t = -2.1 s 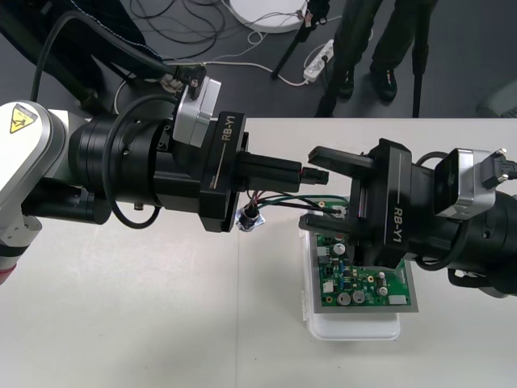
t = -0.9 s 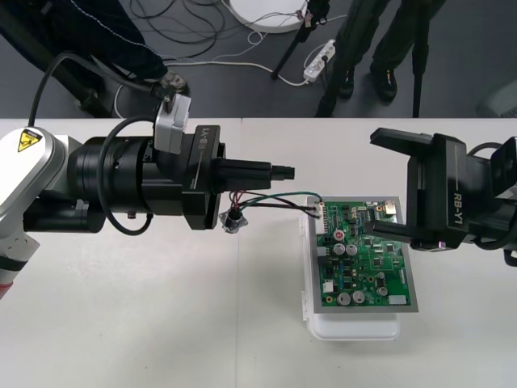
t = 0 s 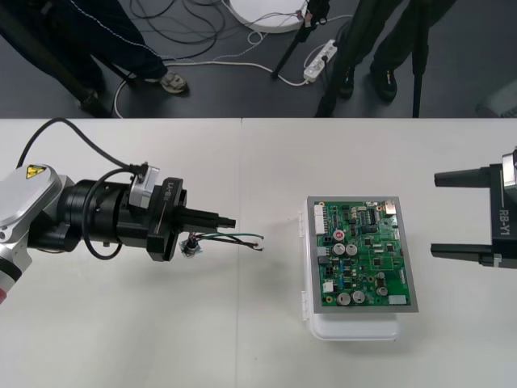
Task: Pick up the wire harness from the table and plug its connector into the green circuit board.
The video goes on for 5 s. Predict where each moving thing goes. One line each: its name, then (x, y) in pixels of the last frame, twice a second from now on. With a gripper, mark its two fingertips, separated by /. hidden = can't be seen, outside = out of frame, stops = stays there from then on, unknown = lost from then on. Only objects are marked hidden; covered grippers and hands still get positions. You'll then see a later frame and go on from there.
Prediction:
wire harness with black connector: (216, 238) (218, 257) (230, 262) (246, 265) (261, 263) (269, 261) (273, 262) (277, 263) (279, 264) stops
robot's left gripper: (213, 230)/(213, 228) (216, 252)/(216, 250) (228, 259)/(228, 258) (245, 262)/(245, 260) (262, 259)/(262, 257) (272, 258)/(272, 256) (280, 261)/(280, 260) (289, 263)/(289, 261) (293, 265)/(293, 264) (295, 268)/(295, 266) (296, 269)/(296, 268)
robot's right gripper: (432, 248)/(434, 187) (489, 284)/(484, 224) (513, 285)/(506, 226) (476, 301)/(465, 245) (451, 281)/(439, 228) (433, 277)/(426, 225) (424, 280)/(415, 228) (417, 287)/(407, 236) (413, 288)/(404, 237) stops

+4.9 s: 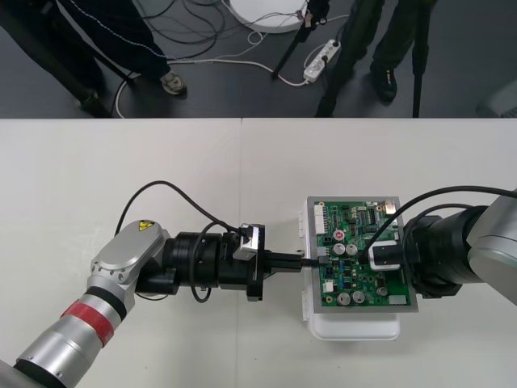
robot's left gripper: (296, 270)/(296, 268) (296, 268)/(296, 266) (296, 267)/(296, 265) (297, 266)/(297, 264) (297, 266)/(297, 264) (303, 267)/(302, 265) (303, 267)/(303, 265) (303, 269)/(303, 264) (288, 284)/(286, 234) (243, 278)/(242, 229) (185, 299)/(192, 247)
robot's right gripper: (413, 288)/(404, 236) (413, 288)/(404, 236) (412, 288)/(404, 237) (411, 288)/(402, 237) (410, 289)/(402, 238) (410, 289)/(402, 238) (410, 289)/(402, 238) (410, 289)/(402, 238) (414, 288)/(406, 237) (449, 280)/(438, 227) (477, 274)/(472, 215)

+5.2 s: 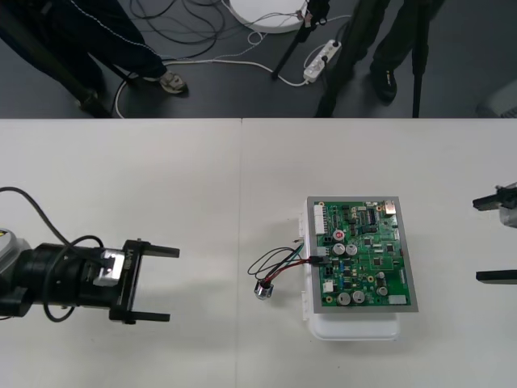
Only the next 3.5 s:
robot's left gripper: (164, 318)/(174, 261) (102, 328)/(122, 262) (50, 325)/(79, 248) (42, 297)/(74, 223) (50, 291)/(83, 219) stops
robot's right gripper: (478, 274)/(474, 212) (510, 263)/(501, 197) outside outside outside stops

